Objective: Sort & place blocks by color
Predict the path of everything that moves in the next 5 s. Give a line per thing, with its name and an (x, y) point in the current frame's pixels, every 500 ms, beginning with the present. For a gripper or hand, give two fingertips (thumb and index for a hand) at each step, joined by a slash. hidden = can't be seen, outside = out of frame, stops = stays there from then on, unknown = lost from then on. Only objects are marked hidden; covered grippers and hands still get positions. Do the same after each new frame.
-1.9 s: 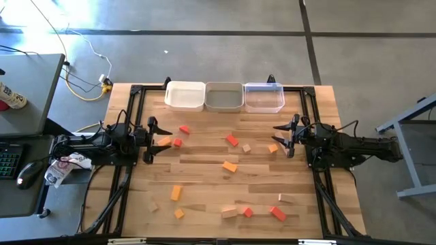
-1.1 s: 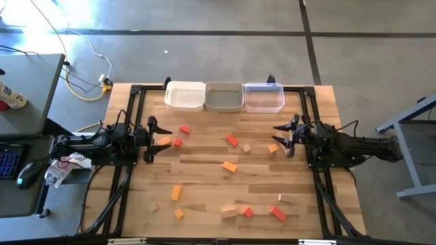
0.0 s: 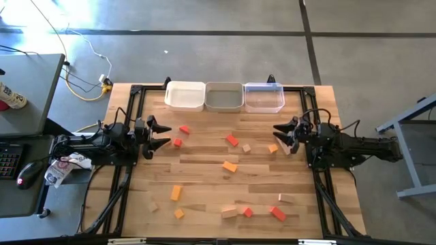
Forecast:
robot's left gripper: (172, 130)/(171, 139) (172, 130)/(171, 140) (172, 130)/(172, 139) (171, 127)/(172, 136) (171, 127)/(172, 136) (172, 127)/(172, 136) (172, 127)/(172, 136) (172, 127)/(172, 136) (171, 126)/(172, 136) (170, 122)/(172, 131) (167, 115)/(171, 123)
robot's right gripper: (273, 132)/(273, 127) (276, 126)/(276, 119) (276, 125)/(279, 120) (269, 134)/(275, 131) (269, 144)/(276, 141) (269, 147)/(277, 144) (270, 150)/(278, 147) (269, 151)/(273, 149) (254, 134)/(258, 132) (256, 107)/(260, 104) (266, 95)/(270, 93)

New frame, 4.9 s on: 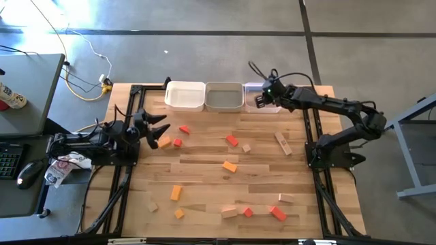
robot's left gripper: (167, 116)/(170, 125) (169, 118)/(175, 124) (168, 130)/(175, 134) (167, 139)/(175, 143) (171, 141)/(179, 145) (172, 141)/(180, 146) (172, 140)/(181, 144) (175, 140)/(182, 144) (177, 141)/(180, 143) (180, 139)/(183, 141) (182, 120)/(185, 122)
robot's right gripper: (265, 94)/(270, 93) (266, 94)/(270, 93) (264, 99)/(268, 98) (263, 101)/(267, 100) (264, 102)/(268, 101) (261, 100)/(268, 98) (255, 99)/(262, 95) (253, 102)/(260, 98) (251, 110)/(257, 105) (247, 118)/(253, 113) (246, 122)/(252, 116)

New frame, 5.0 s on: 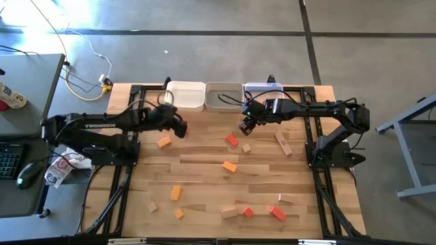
small red cube: hidden (179, 96) (181, 98) (179, 101) (177, 102) (174, 104) stops
robot's left gripper: (182, 120)/(185, 122) (178, 96)/(182, 98) (180, 97)/(184, 99) (178, 97)/(181, 99) (180, 92)/(184, 94) (178, 92)/(184, 95) (184, 96)/(189, 99) stops
robot's right gripper: (246, 122)/(252, 116) (247, 129)/(253, 124) (259, 134)/(266, 129) (272, 137)/(279, 131) (276, 137)/(284, 131) (275, 138)/(282, 132) (278, 133)/(284, 126) (287, 136)/(293, 130) (289, 130)/(296, 124) (281, 136)/(288, 132) (279, 142)/(287, 138)

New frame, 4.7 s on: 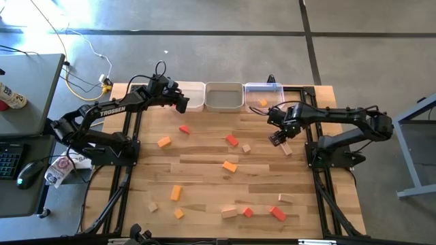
long plain wooden block: (283, 143) (283, 143) (283, 143) (281, 141) (273, 130) (266, 107) (262, 86) (262, 82) (262, 88) (264, 88) (263, 92)
human hand: outside outside outside outside outside outside outside outside (274, 229)/(292, 226) (275, 225)/(294, 222) (268, 223)/(296, 224)
robot's left gripper: (184, 96)/(189, 99) (184, 96)/(189, 99) (184, 96)/(189, 99) (184, 96)/(189, 99) (187, 101)/(192, 105) (187, 99)/(191, 104) (183, 94)/(188, 99) (179, 90)/(185, 94) (174, 95)/(180, 98) (181, 102)/(186, 105) (188, 111)/(192, 115)
robot's right gripper: (280, 140)/(287, 136) (278, 142)/(285, 138) (279, 142)/(286, 139) (280, 143)/(284, 142) (268, 130)/(271, 129) (259, 105)/(262, 103) (259, 84)/(262, 81) (256, 83)/(258, 80) (256, 88)/(258, 85) (258, 88)/(261, 84) (259, 90)/(263, 84)

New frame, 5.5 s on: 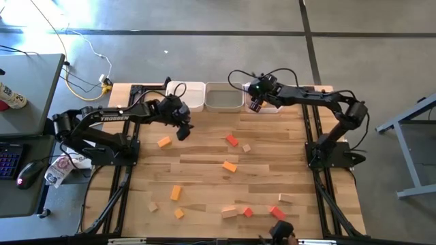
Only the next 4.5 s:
long plain wooden block: (259, 95) (256, 99) (255, 105) (255, 105) (255, 105) (255, 105) (255, 105) (258, 102) (261, 97) (262, 96)
robot's left gripper: (190, 119)/(193, 127) (190, 123)/(189, 133) (190, 124)/(187, 134) (189, 124)/(186, 133) (192, 125)/(188, 134) (189, 125)/(185, 134) (186, 130)/(184, 134) (185, 133)/(185, 134) (187, 133)/(187, 133) (189, 126)/(189, 126)
robot's right gripper: (254, 94)/(258, 87) (248, 97)/(253, 91) (245, 103)/(250, 97) (246, 103)/(250, 96) (246, 103)/(250, 96) (246, 103)/(250, 96) (246, 103)/(250, 96) (253, 94)/(257, 87) (257, 89)/(262, 83) (260, 87)/(264, 80)

